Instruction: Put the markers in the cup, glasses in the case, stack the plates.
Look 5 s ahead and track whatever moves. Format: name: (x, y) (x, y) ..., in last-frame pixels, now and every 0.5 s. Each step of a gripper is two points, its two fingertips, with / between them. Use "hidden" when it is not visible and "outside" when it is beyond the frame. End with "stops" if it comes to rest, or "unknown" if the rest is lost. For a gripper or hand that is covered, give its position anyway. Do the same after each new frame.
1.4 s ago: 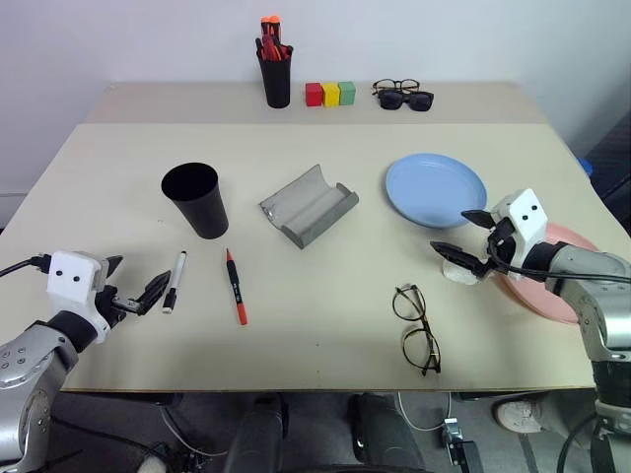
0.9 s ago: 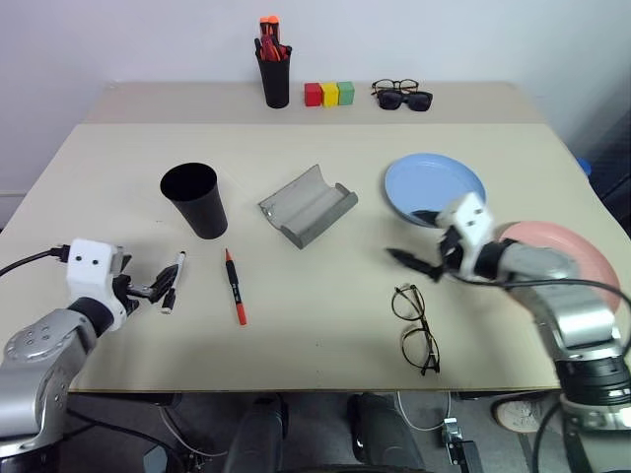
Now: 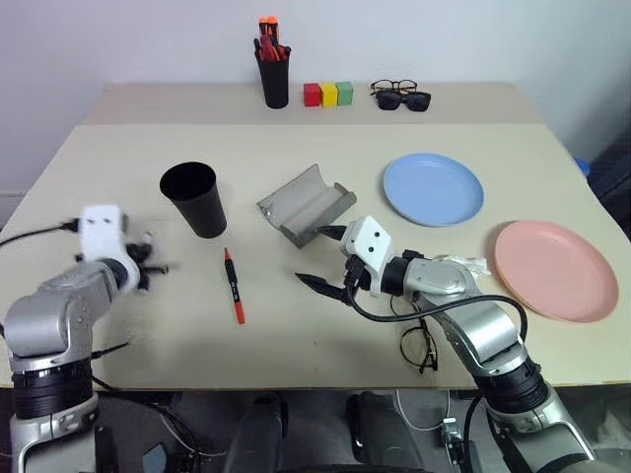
white marker with black cap: (145, 262) hidden hidden (200, 202) (197, 203) (201, 202) (201, 202) (196, 203) (191, 203) (195, 203) (204, 201)
red and black marker: (235, 286) (232, 287) (229, 287) (230, 287) (228, 281) (217, 231) (161, 124) (178, 160) (196, 196) (201, 195) (209, 193)
gray glasses case: (308, 207) (304, 207) (301, 206) (302, 206) (301, 206) (304, 206) (304, 206) (301, 206) (299, 206) (308, 215) (326, 252)
left gripper: (151, 247)/(140, 248) (159, 189)/(138, 189) (168, 131)/(136, 130) (222, 214)/(182, 201) (243, 269)/(212, 265) (227, 218)/(217, 217) (164, 109)/(154, 108) (241, 161)/(219, 148) (317, 213)/(285, 187) (314, 242)/(304, 234) (310, 277)/(307, 263)
right gripper: (295, 273)/(315, 229) (286, 255)/(310, 212) (277, 237)/(305, 196) (275, 230)/(303, 191) (273, 233)/(299, 192) (277, 243)/(301, 201) (264, 245)/(289, 201) (297, 241)/(321, 199) (330, 237)/(354, 197) (352, 248)/(381, 210) (389, 285)/(420, 257)

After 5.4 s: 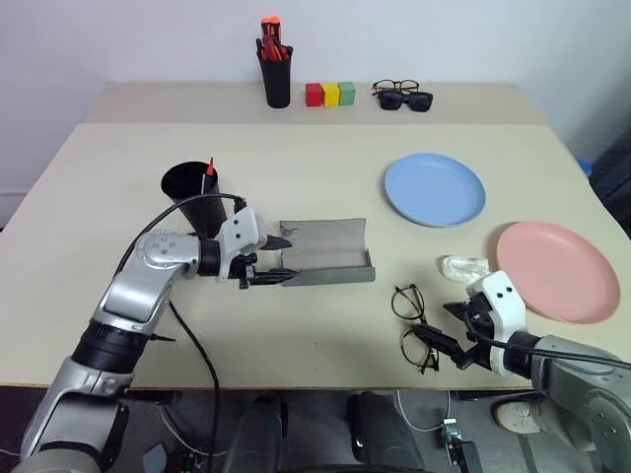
white marker with black cap: (202, 201) (194, 203) (188, 205) (191, 203) (209, 199) (194, 203) (195, 202) (194, 203) (203, 201) stops
red and black marker: (207, 194) (199, 196) (193, 198) (196, 196) (214, 192) (199, 195) (200, 195) (199, 195) (208, 194) stops
gray glasses case: (326, 253) (319, 254) (314, 255) (317, 255) (332, 257) (321, 259) (323, 267) (322, 273) (329, 274) stops
round thin-framed glasses: (417, 329) (392, 271) (361, 231) (315, 266) (327, 269) (317, 270) hidden hidden hidden hidden hidden
blue plate: (435, 190) (427, 188) (421, 186) (425, 187) (443, 192) (428, 187) (429, 188) (428, 187) (495, 178) (539, 211) (567, 273)
left gripper: (300, 273)/(293, 244) (277, 268)/(264, 243) (257, 266)/(240, 244) (253, 275)/(235, 251) (300, 193)/(295, 189) (313, 222)/(306, 216) (315, 235)/(309, 229) (312, 240)/(308, 236) (307, 232)/(303, 228) (304, 233)/(300, 229) (302, 241)/(298, 237)
right gripper: (410, 327)/(443, 305) (386, 271)/(403, 258) (357, 233)/(360, 226) (315, 270)/(315, 255) (338, 260)/(346, 222) (377, 291)/(391, 259) (391, 261)/(410, 236) (408, 235)/(422, 216) (465, 225)/(474, 211) (471, 244)/(483, 228) (445, 282)/(464, 259)

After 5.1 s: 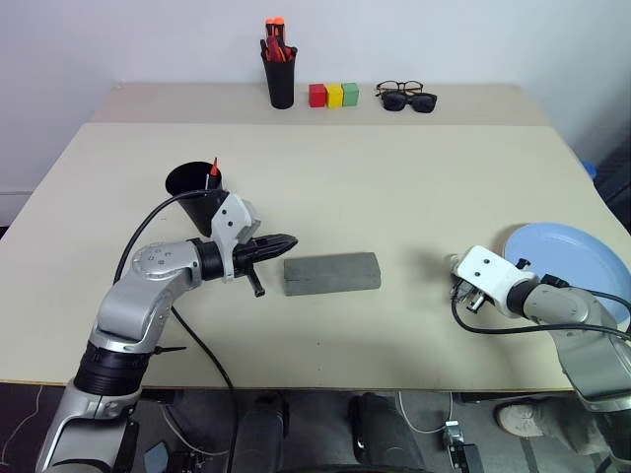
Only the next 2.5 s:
crumpled white tissue: (470, 269) (477, 264) (490, 253) (505, 241) (533, 248) (533, 283)
left gripper: (298, 241)/(295, 237) (295, 243)/(291, 239) (291, 241)/(287, 237) (286, 239)/(282, 235) (261, 247)/(257, 243) (198, 257)/(194, 254)
right gripper: (451, 277)/(465, 259) (480, 253)/(488, 239) (492, 248)/(499, 236) (499, 248)/(506, 236) (515, 247)/(526, 233) (464, 225)/(496, 198)

